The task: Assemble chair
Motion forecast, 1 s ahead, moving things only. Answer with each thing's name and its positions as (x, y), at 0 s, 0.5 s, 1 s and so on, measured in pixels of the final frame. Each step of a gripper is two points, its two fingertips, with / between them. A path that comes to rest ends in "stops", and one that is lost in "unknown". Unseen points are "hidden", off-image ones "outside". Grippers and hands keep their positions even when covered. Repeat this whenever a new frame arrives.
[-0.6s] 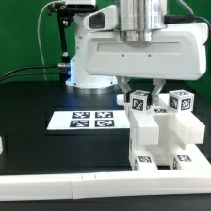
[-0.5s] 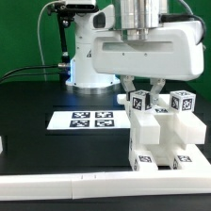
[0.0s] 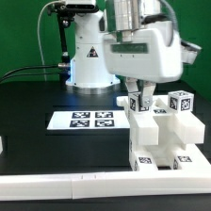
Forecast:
gripper: (136, 103)/(145, 105) (141, 102)/(140, 105) (142, 102)/(140, 107)

